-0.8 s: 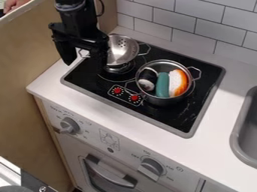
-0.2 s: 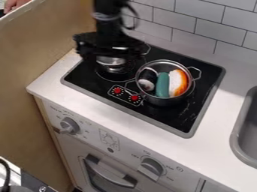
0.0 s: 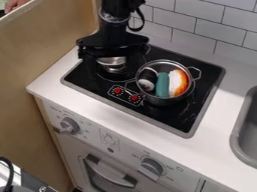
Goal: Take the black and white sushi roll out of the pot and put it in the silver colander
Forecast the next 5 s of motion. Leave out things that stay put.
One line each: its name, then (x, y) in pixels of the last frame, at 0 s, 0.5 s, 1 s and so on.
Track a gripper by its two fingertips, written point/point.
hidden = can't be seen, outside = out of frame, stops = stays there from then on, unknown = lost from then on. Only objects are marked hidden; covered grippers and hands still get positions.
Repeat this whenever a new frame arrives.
teal toy cucumber: (162, 85) (162, 85) (162, 85) (162, 85) (162, 85) (162, 85) (163, 86) (165, 87) (166, 86) stops
black robot gripper: (92, 76)/(131, 76) (117, 79)/(148, 67) (130, 77)/(152, 59) (138, 79)/(148, 60) (148, 82)/(152, 64) (155, 86)/(156, 67) (157, 91)/(157, 72) (157, 94)/(157, 74) (156, 94)/(154, 75) (156, 93)/(152, 77) (156, 89)/(151, 75)

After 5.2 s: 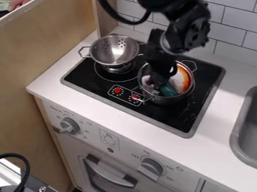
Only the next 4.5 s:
black and white sushi roll: (151, 77) (136, 61) (121, 45) (113, 40) (118, 47) (110, 56) stops
black robot gripper: (156, 87)/(151, 74) (141, 70)/(135, 58) (126, 53)/(120, 42) (115, 47)/(115, 35) (110, 51)/(127, 33) (114, 58)/(133, 40) (117, 60)/(143, 48) (120, 62)/(153, 56) (110, 68)/(147, 66) (99, 73)/(138, 74)

